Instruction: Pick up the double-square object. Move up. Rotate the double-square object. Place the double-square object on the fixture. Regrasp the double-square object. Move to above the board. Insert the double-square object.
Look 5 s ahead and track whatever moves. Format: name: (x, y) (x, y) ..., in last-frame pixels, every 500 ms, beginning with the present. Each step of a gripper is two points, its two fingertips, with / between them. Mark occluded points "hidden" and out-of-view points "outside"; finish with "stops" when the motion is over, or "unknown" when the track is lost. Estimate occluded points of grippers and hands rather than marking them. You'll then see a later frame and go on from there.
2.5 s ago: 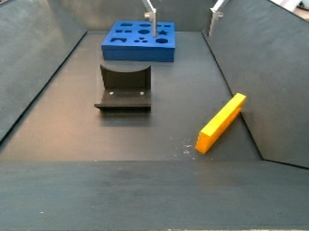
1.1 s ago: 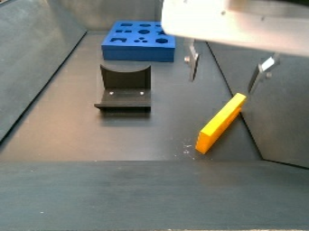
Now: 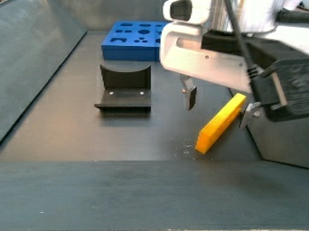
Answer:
yellow double-square object: (220, 123) (220, 123) (220, 123) (220, 123) (220, 125) (220, 126) (221, 120) (222, 114) (223, 107) (224, 92) (222, 80)
gripper: (193, 108)/(239, 124) (190, 114)/(232, 132) (194, 122)/(236, 142) (204, 129)/(247, 150) (199, 124)/(240, 145) (208, 129)/(226, 138) (205, 126)/(223, 135) (203, 125)/(222, 134) (207, 112)/(227, 121) (208, 96)/(227, 105) (204, 82)/(220, 88)

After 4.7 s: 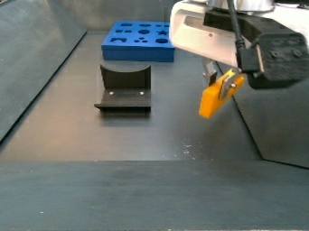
yellow double-square object: (224, 86) (220, 76) (225, 79) (230, 82) (234, 86) (235, 90) (233, 95) (229, 99) (225, 101) (221, 105) (217, 115)
gripper: (206, 90)/(224, 98) (202, 77)/(218, 84) (204, 76)/(217, 85) (207, 76)/(214, 85) (210, 76)/(211, 85) (213, 76)/(208, 85) (215, 77)/(205, 84) (218, 79)/(203, 82) (219, 80)/(202, 81) (219, 84)/(202, 84) (216, 95)/(200, 95)

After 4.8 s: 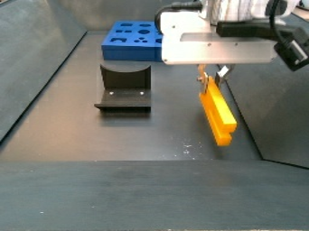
yellow double-square object: (219, 112) (215, 119) (214, 122) stops
gripper: (217, 91)/(201, 92) (215, 99)/(199, 100) (214, 101)/(198, 102) (221, 101)/(191, 102) (226, 91)/(189, 92) (231, 77)/(191, 78) (231, 71)/(195, 78) (226, 69)/(200, 82) (220, 68)/(206, 85) (213, 67)/(214, 87) (206, 67)/(222, 87)

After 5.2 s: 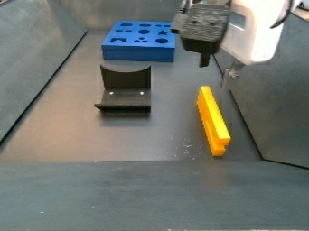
gripper: (204, 67)/(225, 86) (198, 68)/(230, 85) (195, 71)/(234, 82) (193, 74)/(235, 78) (192, 76)/(233, 76) (192, 86)/(231, 86) (191, 95)/(228, 95) (189, 102)/(226, 101) (189, 106)/(225, 106) (188, 108)/(224, 108) (188, 110)/(223, 110)

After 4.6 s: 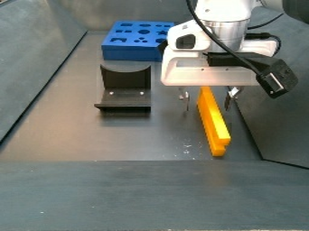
yellow double-square object: (214, 122) (214, 122) (214, 122) (214, 122) (213, 122) (214, 119) (216, 109) (219, 98) (223, 86) (230, 67) (237, 49)
gripper: (188, 109)/(224, 108) (188, 110)/(223, 110) (188, 110)/(223, 110) (188, 110)/(223, 110) (188, 110)/(223, 110) (197, 110)/(213, 110) (199, 101)/(215, 101) (200, 90)/(218, 90) (202, 78)/(220, 78) (206, 62)/(226, 62) (210, 45)/(231, 45)

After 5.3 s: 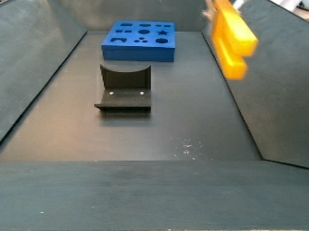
yellow double-square object: (233, 35) (209, 22) (194, 14) (184, 20) (175, 26) (166, 32) (160, 32) (152, 32) (142, 31) (138, 39) (137, 51)
gripper: (208, 35)/(230, 36) (188, 18)/(208, 20) (176, 9)/(197, 13) (169, 7)/(189, 11) (161, 13)/(179, 15) (153, 14)/(171, 15) (148, 13)/(165, 12) (141, 12)/(158, 11) (133, 11)/(150, 11) (129, 15)/(146, 15) (126, 38)/(142, 38)

